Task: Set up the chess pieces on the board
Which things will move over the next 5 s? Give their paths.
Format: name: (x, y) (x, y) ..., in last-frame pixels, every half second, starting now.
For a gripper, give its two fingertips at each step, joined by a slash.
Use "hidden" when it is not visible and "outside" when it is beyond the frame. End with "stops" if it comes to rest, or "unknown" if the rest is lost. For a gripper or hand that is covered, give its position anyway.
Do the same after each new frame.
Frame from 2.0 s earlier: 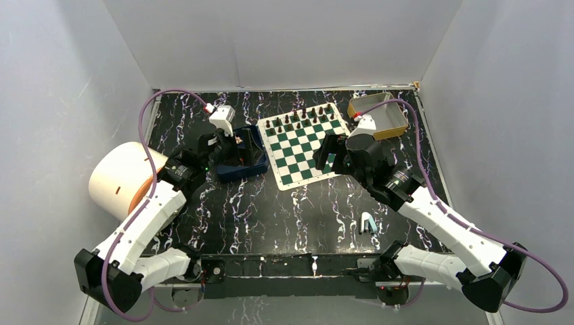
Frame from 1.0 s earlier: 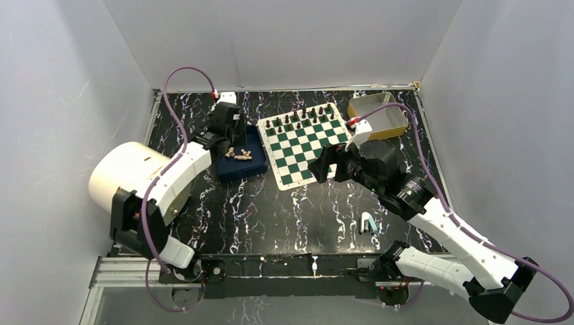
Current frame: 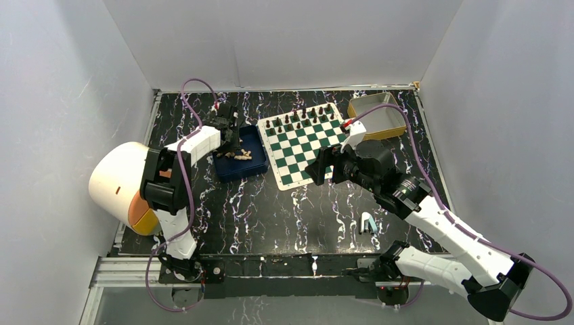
robot's left gripper: (227, 151)/(234, 150) (227, 151)/(232, 150) (229, 151)/(232, 151) (229, 147)/(233, 147) (232, 139)/(235, 138) (261, 147)/(265, 148) (277, 163)/(281, 164) (283, 173)/(286, 174) stops
robot's right gripper: (306, 168)/(329, 161) (306, 168)/(328, 161) (307, 167)/(330, 160) (307, 168)/(330, 162) (308, 169)/(331, 163) (317, 164)/(341, 160) (334, 160)/(360, 158) stops

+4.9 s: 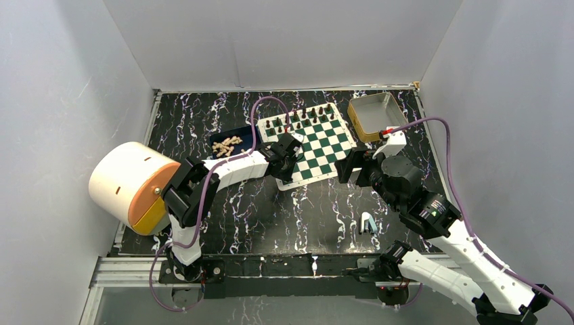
robot's left gripper: (285, 176)/(288, 177) (283, 176)/(291, 179) (283, 158)/(289, 160) (246, 138)/(252, 138) (233, 141)/(239, 139) (240, 148)/(244, 145) (240, 154)/(245, 151) (242, 152)/(244, 150) (242, 137)/(244, 136) (265, 140)/(267, 140) (285, 161)/(286, 163)
robot's right gripper: (337, 161)/(363, 160) (336, 161)/(362, 160) (335, 164)/(360, 163) (332, 166)/(358, 164) (333, 166)/(358, 164) (333, 167)/(358, 165) (333, 167)/(359, 165) (333, 167)/(358, 165) (325, 168)/(349, 166) (305, 170)/(326, 168) (303, 152)/(316, 154)

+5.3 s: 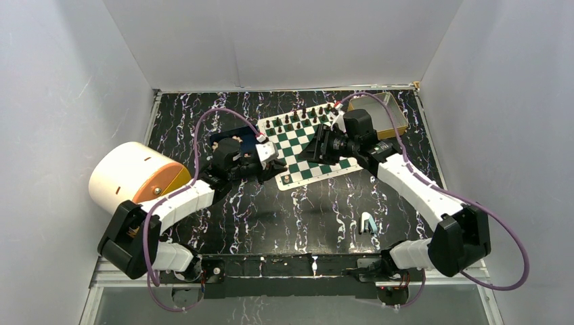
light wooden pawn: (288, 167) (288, 167) (289, 167) hidden hidden hidden hidden hidden (308, 140) (307, 142) (308, 145)
robot's left gripper: (287, 166)/(288, 168) (287, 167)/(288, 170) (289, 164)/(290, 166) (303, 156)/(304, 157) (302, 154)/(304, 155) (304, 157)/(306, 158) (305, 152)/(307, 153) (304, 134)/(306, 134) (305, 137)/(306, 137) (305, 139)/(307, 139) (304, 142)/(306, 141)
robot's right gripper: (298, 156)/(308, 159) (288, 161)/(295, 165) (293, 158)/(300, 161) (320, 142)/(331, 144) (334, 145)/(349, 148) (334, 145)/(349, 148) (325, 160)/(341, 162) (316, 157)/(329, 151) (303, 151)/(316, 140) (294, 147)/(306, 137) (301, 144)/(304, 142)

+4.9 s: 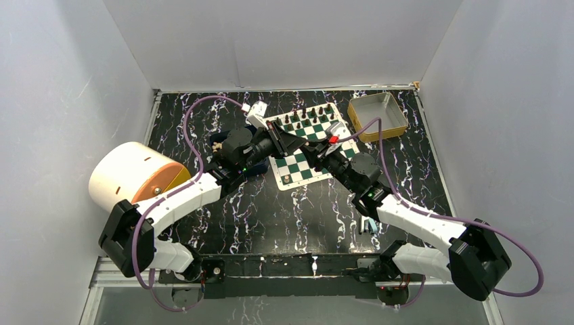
light wooden pawn: (308, 143) (307, 151) (307, 158) (305, 161) (301, 162) hidden hidden hidden hidden hidden (284, 171)
robot's left gripper: (305, 140)/(306, 140) (302, 148)/(305, 148) (300, 152)/(305, 152) (303, 156)/(305, 156) (295, 154)/(298, 154) (283, 149)/(286, 150) (283, 163)/(286, 163) (284, 166)/(286, 167) (284, 166)/(286, 167) (282, 168)/(288, 170) (277, 152)/(284, 153)
robot's right gripper: (300, 143)/(304, 139) (300, 153)/(303, 150) (299, 158)/(302, 154) (299, 162)/(301, 158) (300, 176)/(316, 153) (315, 178)/(334, 158) (322, 175)/(343, 156) (323, 174)/(344, 156) (323, 174)/(344, 156) (323, 174)/(344, 156) (319, 176)/(339, 158)

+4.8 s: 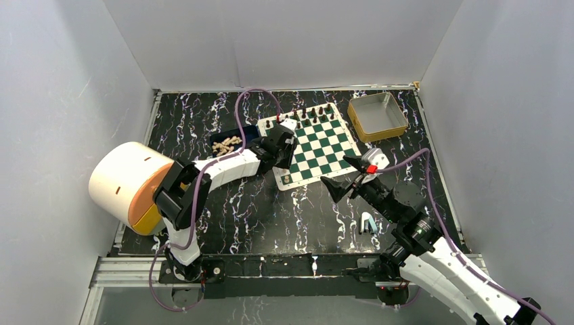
light wooden chess piece: (236, 141) hidden hidden hidden hidden hidden hidden hidden hidden (246, 134) (262, 144)
robot's left gripper: (282, 159)/(289, 161) (254, 141)/(260, 141) (240, 144)/(248, 142) (241, 156)/(249, 153) (241, 152)/(248, 150) (229, 149)/(238, 150) (227, 150)/(235, 153) (227, 153)/(233, 155) (234, 156)/(237, 156) (242, 140)/(245, 141) (267, 150)/(269, 152)
robot's right gripper: (321, 175)/(342, 157) (318, 178)/(338, 159) (318, 178)/(338, 159) (317, 177)/(337, 158) (316, 176)/(336, 157) (316, 176)/(336, 158) (316, 176)/(336, 157) (317, 176)/(337, 157) (317, 173)/(338, 156) (309, 155)/(332, 151) (291, 154)/(301, 153)

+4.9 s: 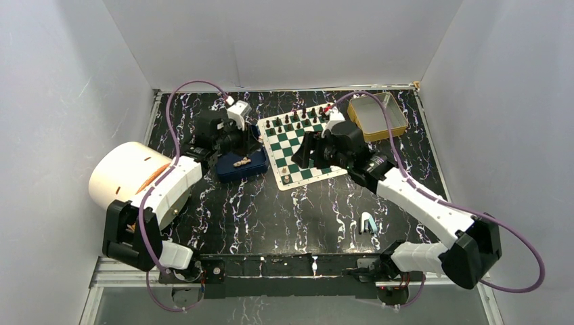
light wooden chess piece: (260, 141) (270, 154) (277, 164) (296, 163) (314, 165) hidden hidden hidden hidden hidden hidden
robot's left gripper: (260, 144)/(262, 145) (278, 163)/(279, 165) (278, 165)/(280, 167) (267, 156)/(280, 168) (242, 149)/(264, 160) (236, 147)/(259, 159) (236, 147)/(259, 158) (233, 146)/(257, 158) stops
robot's right gripper: (293, 157)/(310, 155) (279, 154)/(288, 153) (277, 161)/(280, 161) (294, 159)/(296, 158) (317, 161)/(321, 159) (323, 166)/(326, 165) (324, 164)/(328, 163) (323, 167)/(326, 166) (322, 159)/(326, 158) (326, 150)/(330, 149) (332, 145)/(335, 144)

